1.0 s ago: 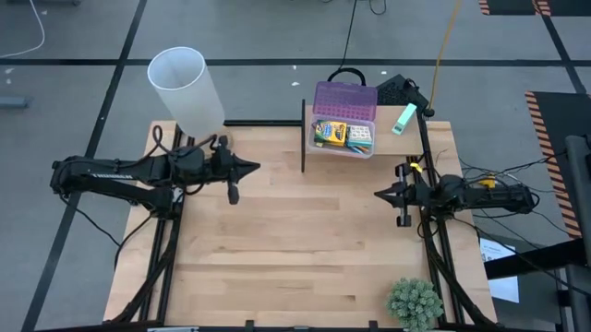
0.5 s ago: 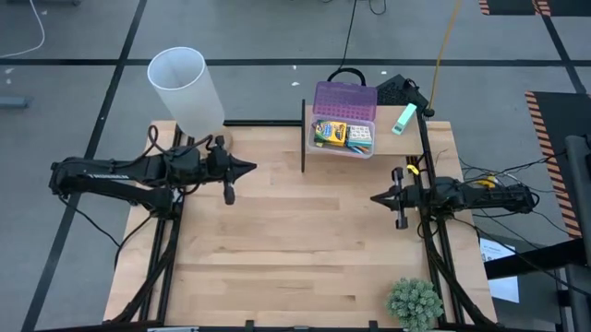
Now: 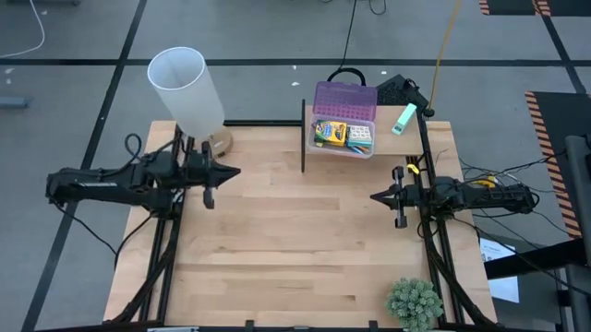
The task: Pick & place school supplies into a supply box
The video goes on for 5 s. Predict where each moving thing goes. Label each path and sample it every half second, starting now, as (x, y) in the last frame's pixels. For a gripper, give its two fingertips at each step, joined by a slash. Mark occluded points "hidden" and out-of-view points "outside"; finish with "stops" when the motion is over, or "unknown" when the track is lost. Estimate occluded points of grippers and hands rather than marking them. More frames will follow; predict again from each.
robot's left gripper: (242, 171)/(242, 171) (238, 187)/(238, 187) (237, 193)/(237, 193) (234, 194)/(234, 194) stops

